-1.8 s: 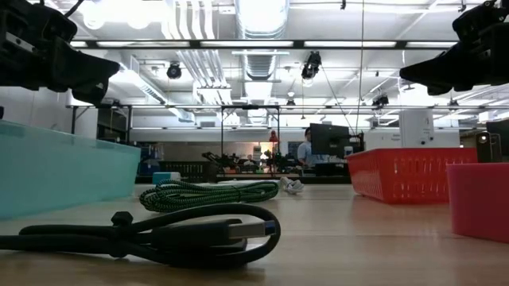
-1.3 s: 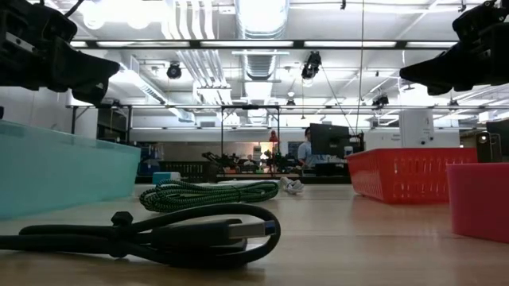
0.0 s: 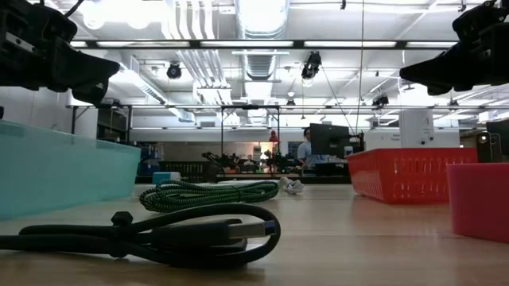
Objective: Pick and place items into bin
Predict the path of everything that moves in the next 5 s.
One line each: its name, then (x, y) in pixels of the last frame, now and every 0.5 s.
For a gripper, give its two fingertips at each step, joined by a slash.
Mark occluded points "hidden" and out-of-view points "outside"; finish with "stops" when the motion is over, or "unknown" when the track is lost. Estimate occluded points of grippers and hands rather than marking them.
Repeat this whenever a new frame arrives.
robot's left gripper: (113, 74)/(113, 74) (113, 74)/(113, 74) (117, 62)/(117, 62) (129, 51)/(129, 51) (140, 43)/(139, 44) (145, 42)/(143, 37) stops
robot's right gripper: (399, 74)/(398, 75) (399, 70)/(398, 71) (399, 46)/(398, 47) (398, 23)/(397, 24) (386, 6)/(384, 11) (348, 0)/(344, 5) outside/(318, 7) outside/(311, 6) (416, 1)/(386, 32) outside outside

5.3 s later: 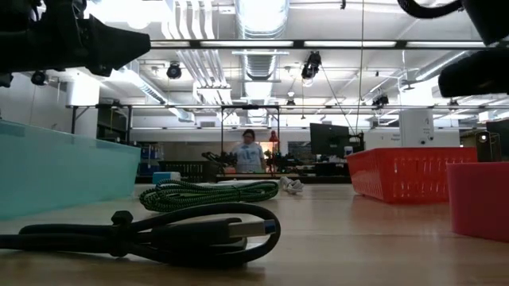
white coiled cable: hidden hidden hidden hidden hidden hidden (499, 97) (432, 64) (345, 49) (296, 50) (300, 66)
robot's left gripper: (147, 43)/(145, 38) (147, 43)/(145, 38) (147, 44)/(145, 39) (147, 44)/(145, 39) (147, 44)/(145, 39) (147, 44)/(145, 39) (147, 44)/(145, 40) (147, 44)/(145, 40) (147, 44)/(145, 40) (153, 58)/(151, 55) (160, 50)/(150, 44)
robot's right gripper: outside outside outside outside outside outside outside (405, 29)/(403, 29) (325, 35)/(324, 35) (297, 31)/(297, 31) (296, 47)/(296, 47)

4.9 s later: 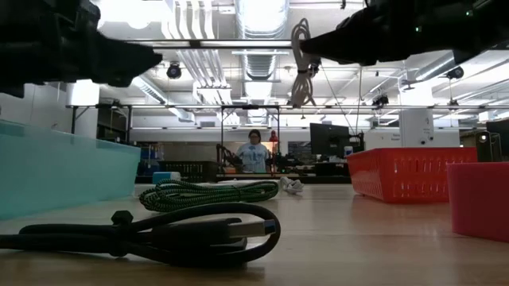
white coiled cable: (301, 65) (295, 67) (293, 68) (293, 64) (293, 61) (293, 60) (294, 68) (289, 75) (219, 88) (149, 102) (102, 115)
robot's left gripper: (159, 56)/(151, 51) (190, 54)/(182, 50) (250, 64)/(248, 63) (270, 78)/(275, 78) (277, 75)/(282, 75) (282, 80)/(286, 80) (283, 83)/(284, 83) (278, 90)/(278, 90) (239, 80)/(239, 80) (158, 76)/(158, 75) (74, 123)/(74, 123)
robot's right gripper: (298, 49)/(297, 49) (289, 53)/(289, 53) (289, 53)/(289, 53) (289, 48)/(289, 48) (289, 44)/(289, 44) (289, 44)/(289, 44) (290, 48)/(289, 49) (290, 61)/(290, 62) (300, 70)/(300, 68) stops

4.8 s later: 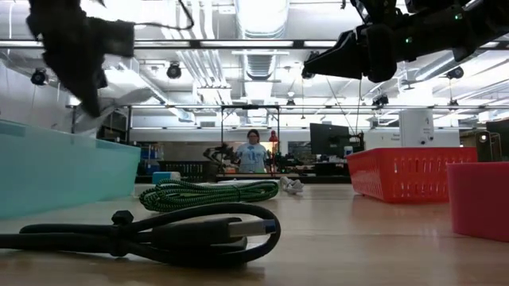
white coiled cable: (107, 110) (95, 123) (82, 136) (77, 144) hidden hidden hidden hidden hidden hidden hidden
robot's left gripper: (100, 107)/(100, 107) (47, 143)/(46, 142) (34, 164)/(33, 164) (35, 173)/(33, 173) (32, 164)/(19, 166) (61, 126)/(49, 125) (173, 98)/(172, 91) (238, 80)/(247, 62) (212, 142)/(226, 124) (179, 163)/(192, 151) (166, 177)/(177, 168)

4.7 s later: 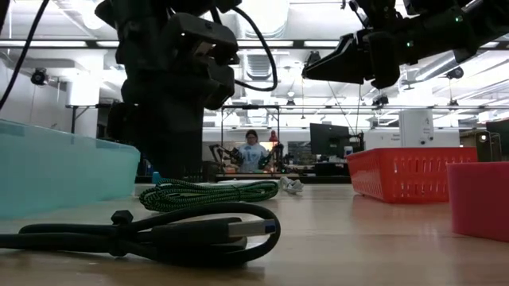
green braided cable: (208, 195) (209, 194) (210, 193) (211, 177) (198, 111) (134, 95) (70, 82) (24, 88) (4, 123) hidden hidden
robot's left gripper: (176, 166)/(188, 154) (158, 188)/(169, 180) (158, 190)/(164, 186) (170, 172)/(171, 171) (154, 103)/(154, 102) (90, 88)/(91, 88) (3, 59)/(2, 59) outside outside outside outside

